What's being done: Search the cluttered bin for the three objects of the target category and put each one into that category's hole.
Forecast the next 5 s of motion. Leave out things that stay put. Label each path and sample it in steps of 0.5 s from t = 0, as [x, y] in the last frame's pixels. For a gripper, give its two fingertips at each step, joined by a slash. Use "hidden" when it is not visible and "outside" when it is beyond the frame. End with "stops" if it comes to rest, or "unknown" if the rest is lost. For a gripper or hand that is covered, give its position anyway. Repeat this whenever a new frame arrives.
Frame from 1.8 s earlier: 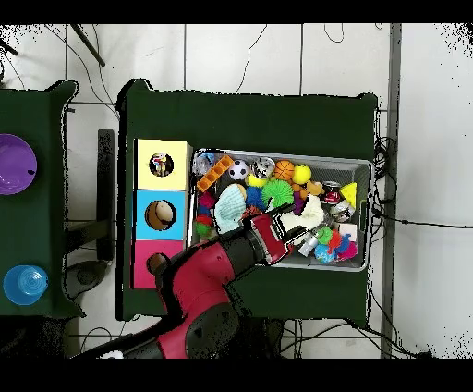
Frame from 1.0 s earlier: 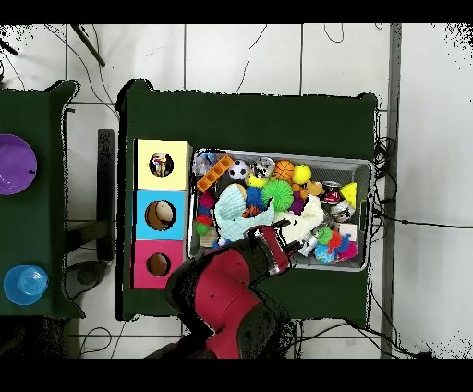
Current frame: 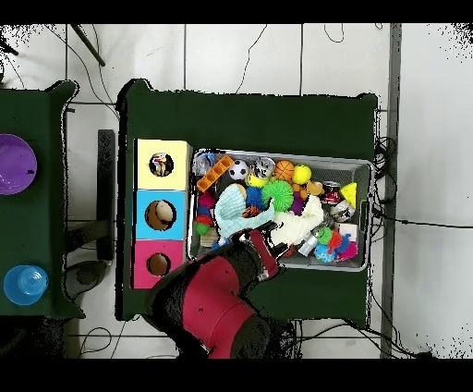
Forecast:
light blue cloth: [242, 217] [242, 217] [242, 217] [242, 217] [240, 217] [236, 216] [236, 216] [235, 214] [235, 213] [241, 213] [254, 213]
gripper: [283, 228]/[293, 244] [262, 222]/[272, 237] [255, 218]/[264, 232] [246, 217]/[254, 229] [238, 220]/[247, 231] [229, 221]/[239, 230] [230, 220]/[238, 228] [231, 220]/[231, 220] [231, 221]/[231, 221] [237, 223]/[237, 223] [255, 222]/[255, 222]

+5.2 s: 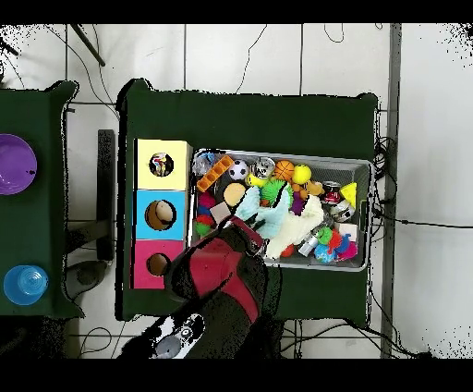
light blue cloth: [263, 212] [279, 206] [297, 201] [310, 196] [315, 195] stops
gripper: [263, 219]/[263, 219] [279, 211]/[279, 211] [295, 206]/[295, 206] [306, 200]/[307, 200] [312, 201]/[312, 201] stops

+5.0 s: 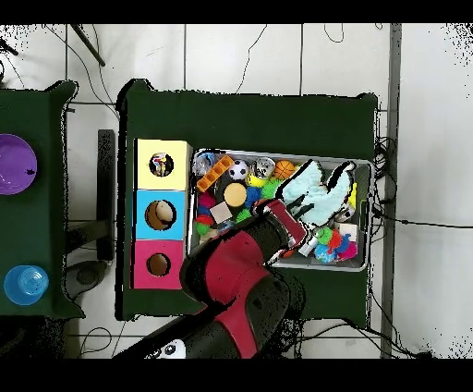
light blue cloth: [316, 195] [315, 196] [311, 198] [300, 208] [286, 209] [276, 209] [269, 211] stops
gripper: [313, 201]/[313, 201] [313, 201]/[313, 201] [310, 200]/[310, 201] [302, 212]/[302, 212] [285, 213]/[285, 213] [275, 213]/[275, 213] [266, 212]/[276, 223] [260, 216]/[272, 226] [284, 211]/[297, 223] [300, 195]/[313, 206] [312, 181]/[324, 192]

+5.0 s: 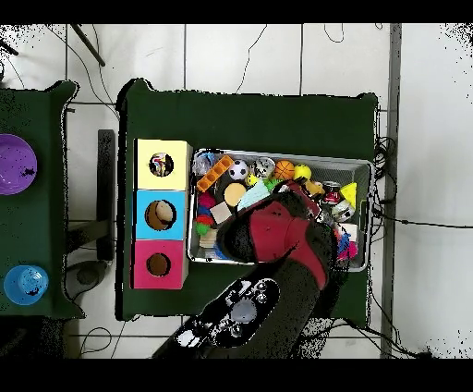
gripper: [312, 181]/[324, 192] [299, 174]/[310, 185] [276, 171]/[287, 181] [271, 170]/[282, 179] [271, 171]/[282, 179] [270, 170]/[282, 179] [270, 161]/[283, 169] [278, 150]/[291, 158] [288, 146]/[301, 155] [289, 147]/[303, 155] [293, 144]/[306, 153]

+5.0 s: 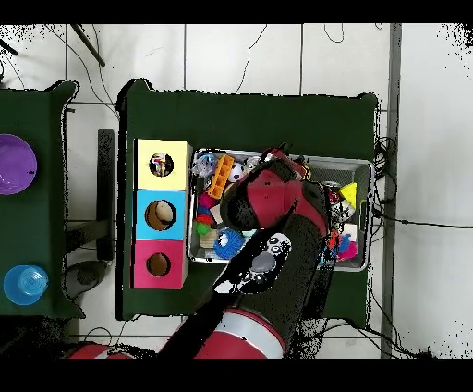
gripper: [293, 144]/[306, 153] [293, 146]/[306, 157] [280, 167]/[291, 178] [266, 177]/[278, 187] [262, 177]/[273, 186] [267, 170]/[279, 179] [271, 170]/[283, 178] [280, 174]/[292, 182] [293, 179]/[305, 188] [298, 182]/[310, 191] [302, 183]/[313, 193]

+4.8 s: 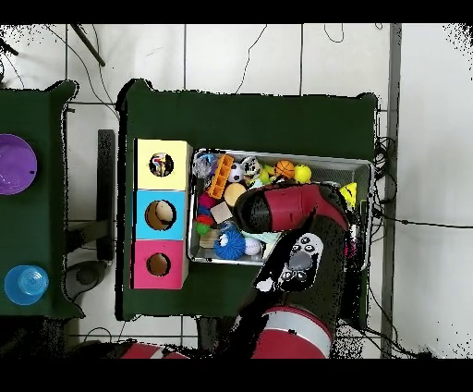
gripper: [300, 182]/[312, 192] [301, 184]/[313, 194] [297, 186]/[309, 196] [294, 189]/[306, 198] [291, 190]/[302, 200] [288, 190]/[299, 200] [283, 191]/[294, 201] [278, 193]/[288, 202] [282, 196]/[282, 196] [281, 196]/[281, 196] [287, 196]/[287, 196]

